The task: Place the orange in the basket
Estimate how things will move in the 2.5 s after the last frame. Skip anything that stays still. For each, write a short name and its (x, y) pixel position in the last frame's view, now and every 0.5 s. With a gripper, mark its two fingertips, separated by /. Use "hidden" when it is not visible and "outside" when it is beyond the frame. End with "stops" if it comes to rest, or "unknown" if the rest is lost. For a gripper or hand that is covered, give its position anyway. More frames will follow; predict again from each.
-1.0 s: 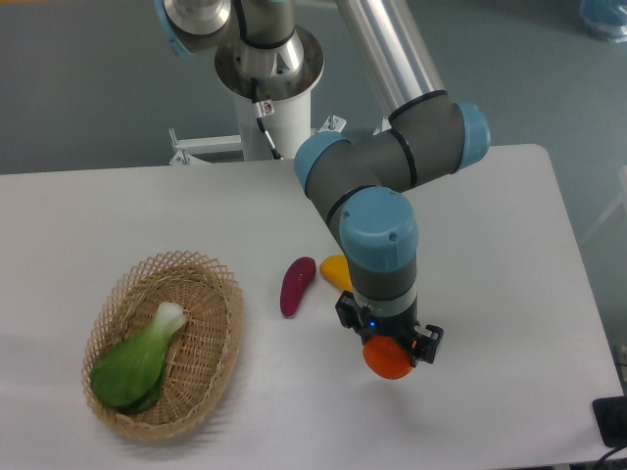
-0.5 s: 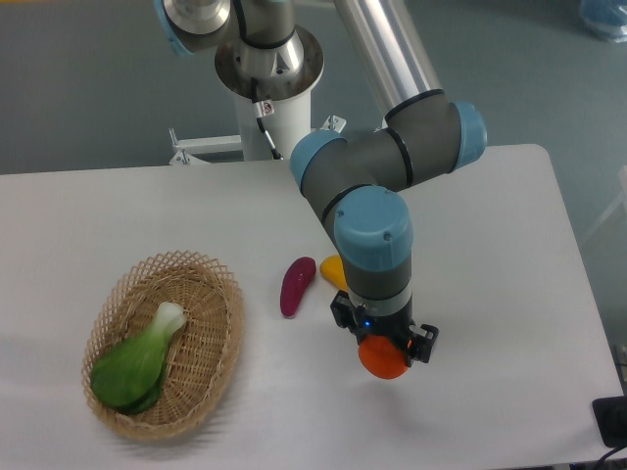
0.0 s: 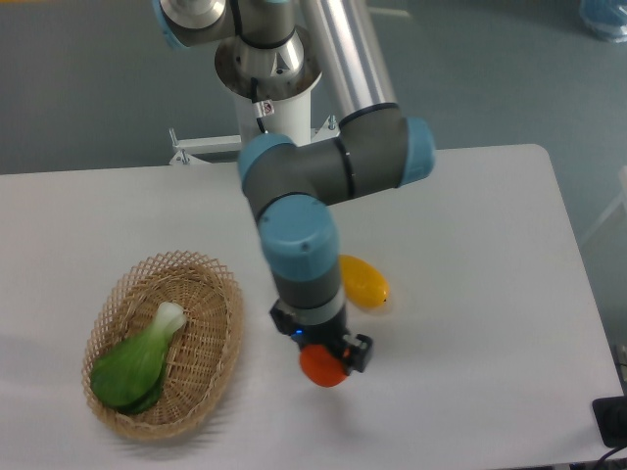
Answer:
orange: (325, 361) (236, 362) (186, 380) (184, 387) (170, 390) (171, 391)
gripper: (340, 366)/(311, 351) (257, 367)/(233, 349) (192, 390)/(171, 367) (176, 396)/(139, 358) (188, 395)/(149, 359) (328, 385)/(275, 360)

